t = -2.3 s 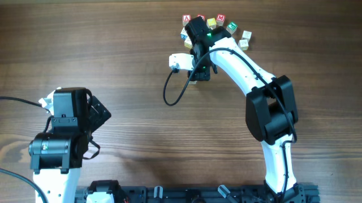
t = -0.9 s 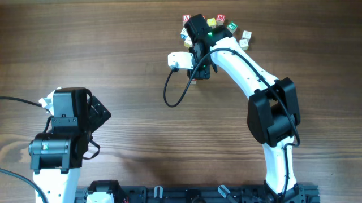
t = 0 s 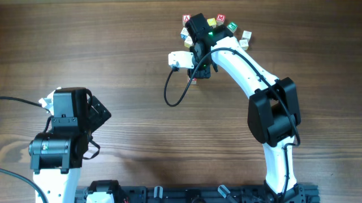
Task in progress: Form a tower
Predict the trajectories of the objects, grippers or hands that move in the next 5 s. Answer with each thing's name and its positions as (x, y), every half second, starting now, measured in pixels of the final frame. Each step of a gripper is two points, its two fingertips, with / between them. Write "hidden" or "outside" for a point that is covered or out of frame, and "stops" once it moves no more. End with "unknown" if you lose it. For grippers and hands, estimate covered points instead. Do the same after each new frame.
robot's right gripper: (192, 76)/(191, 69) (191, 75)/(191, 69) (192, 76)/(192, 70) (193, 78)/(192, 72) (192, 77)/(192, 71) (192, 80)/(191, 69) (178, 79)/(180, 54) (237, 48)/(242, 50) (210, 75)/(211, 75) (205, 76)/(205, 76) (199, 77)/(199, 77)

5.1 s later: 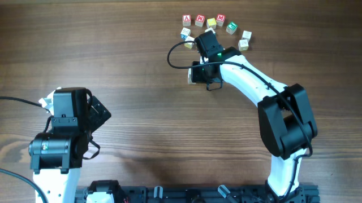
robot's right gripper: (199, 77)/(199, 77) (200, 77)/(200, 77) (200, 76)/(200, 76) (201, 77)/(202, 77) (205, 70)/(205, 70) (203, 71)/(203, 71) (200, 73)/(200, 73) (199, 74)/(199, 74) (199, 74)/(199, 74) (200, 75)/(200, 75) (213, 74)/(216, 75)

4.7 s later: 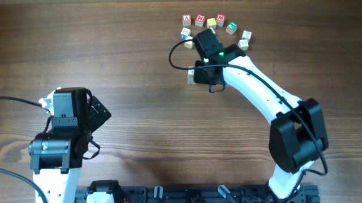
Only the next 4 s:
robot's left gripper: (69, 129)/(96, 108) (69, 129)/(96, 108) (69, 129)/(96, 108) (69, 129)/(96, 108) (69, 129)/(96, 108) (70, 128)/(98, 108) (90, 110)/(117, 103) stops
robot's right gripper: (206, 77)/(206, 77) (210, 75)/(238, 83) (261, 68)/(303, 68) (285, 97)/(325, 95) (272, 101)/(302, 104) stops

